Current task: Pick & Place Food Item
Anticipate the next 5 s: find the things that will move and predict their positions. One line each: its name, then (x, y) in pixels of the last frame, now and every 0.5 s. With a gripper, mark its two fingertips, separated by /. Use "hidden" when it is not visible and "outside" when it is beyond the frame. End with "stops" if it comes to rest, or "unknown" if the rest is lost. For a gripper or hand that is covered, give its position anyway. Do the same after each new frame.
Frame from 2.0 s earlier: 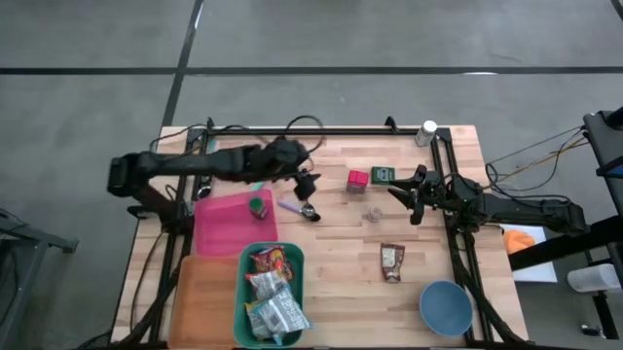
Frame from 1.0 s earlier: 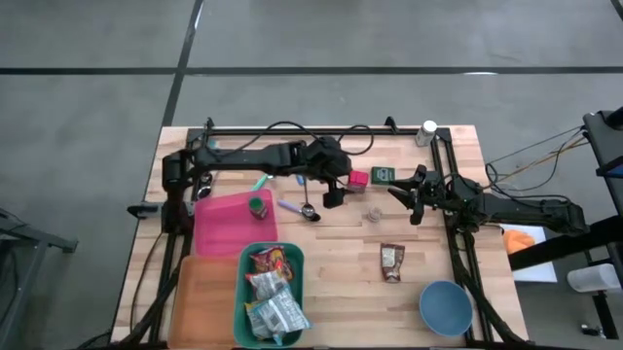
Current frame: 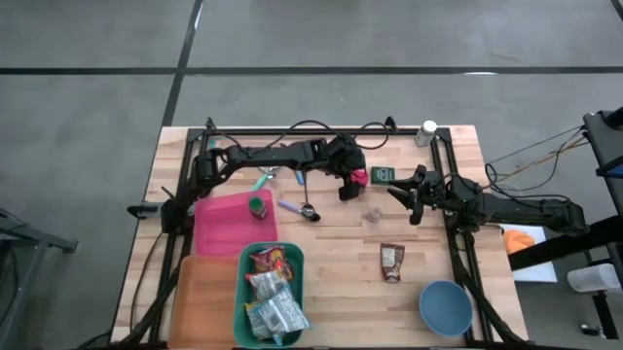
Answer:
robot's left gripper: (361, 166)/(364, 186) (358, 161)/(362, 180) (359, 166)/(361, 185) (358, 165)/(359, 185) (355, 169)/(355, 188) (353, 170)/(352, 190) (353, 173)/(353, 187) (351, 174)/(351, 188) (337, 182)/(338, 192) (342, 180)/(343, 194) (345, 174)/(346, 194)

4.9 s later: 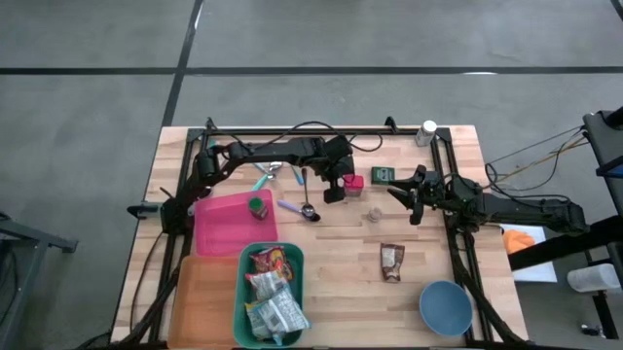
pink-lidded spice container: (353, 186) (353, 186) (353, 186) (354, 186) (354, 186) (354, 184) (336, 171) (285, 172) (268, 180) (251, 189) (237, 196)
green spice bottle: (258, 208) (258, 208) (258, 208) (258, 208) (258, 208) (258, 208) (258, 208) (258, 208) (257, 201) (257, 194) (257, 192)
robot's left gripper: (344, 175)/(345, 195) (355, 172)/(355, 193) (355, 176)/(354, 196) (354, 177)/(354, 195) (354, 181)/(354, 192) (355, 178)/(355, 189) (333, 163)/(336, 175) (278, 166)/(287, 178) (237, 179)/(247, 186) (227, 188)/(239, 192) (231, 194)/(242, 198)

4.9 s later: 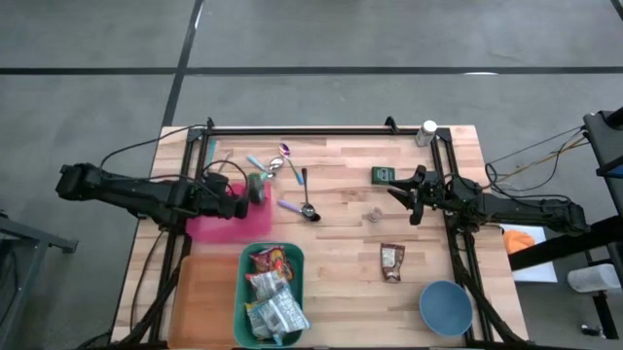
green spice bottle: (256, 189) (259, 205) stops
robot's left gripper: (232, 193)/(242, 197) (232, 194)/(243, 198) (232, 196)/(244, 200) (230, 196)/(246, 202) (231, 190)/(250, 198) (248, 175)/(265, 190) (270, 162)/(278, 190) (269, 162)/(277, 190) (269, 166)/(277, 193) stops

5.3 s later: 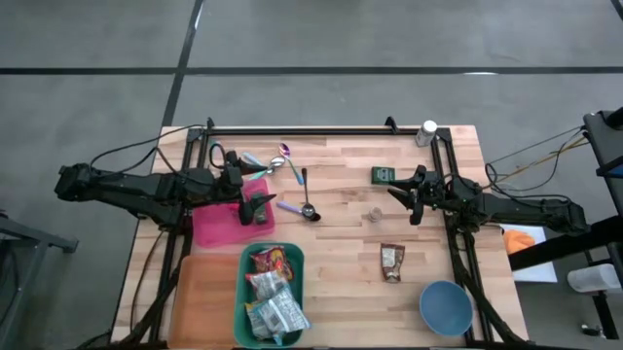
robot's right gripper: (387, 190)/(388, 183) (387, 190)/(388, 183) (387, 190)/(388, 183) (387, 190)/(388, 183) (385, 193)/(386, 186) (391, 188)/(393, 181) (396, 196)/(400, 188) (383, 206)/(393, 196) (368, 216)/(380, 207) stops

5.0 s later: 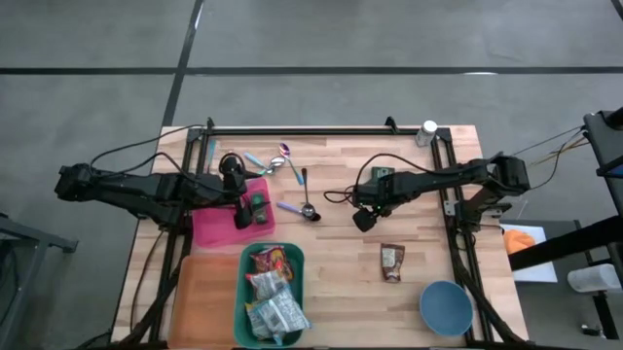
small clear jar: (374, 215) hidden hidden hidden hidden hidden hidden hidden hidden hidden (296, 193)
robot's right gripper: (367, 219)/(379, 210) (368, 217)/(375, 211) (361, 215)/(368, 209) (341, 200)/(348, 194) (307, 185)/(312, 177) (293, 191)/(297, 183) (293, 196)/(297, 188) (291, 199)/(296, 186) (289, 192)/(295, 178) (303, 178)/(308, 162) (338, 169)/(344, 152)

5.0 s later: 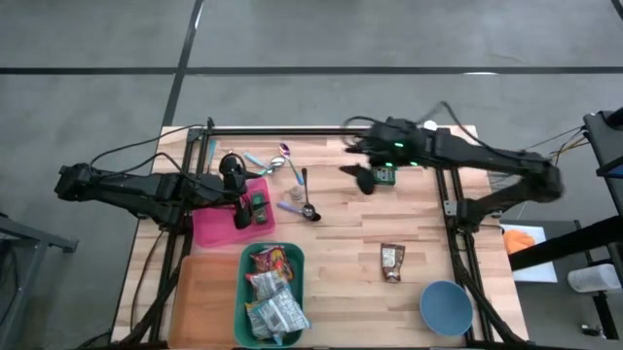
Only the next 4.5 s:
robot's left gripper: (262, 176)/(269, 202) (262, 176)/(269, 202) (262, 176)/(269, 202) (262, 176)/(269, 202) (262, 176)/(269, 202) (262, 175)/(268, 201) (274, 155)/(282, 180) (294, 159)/(305, 179) (294, 175)/(305, 194) (292, 180)/(303, 197)
robot's right gripper: (338, 169)/(344, 152) (388, 180)/(391, 164) (405, 184)/(407, 168) stops

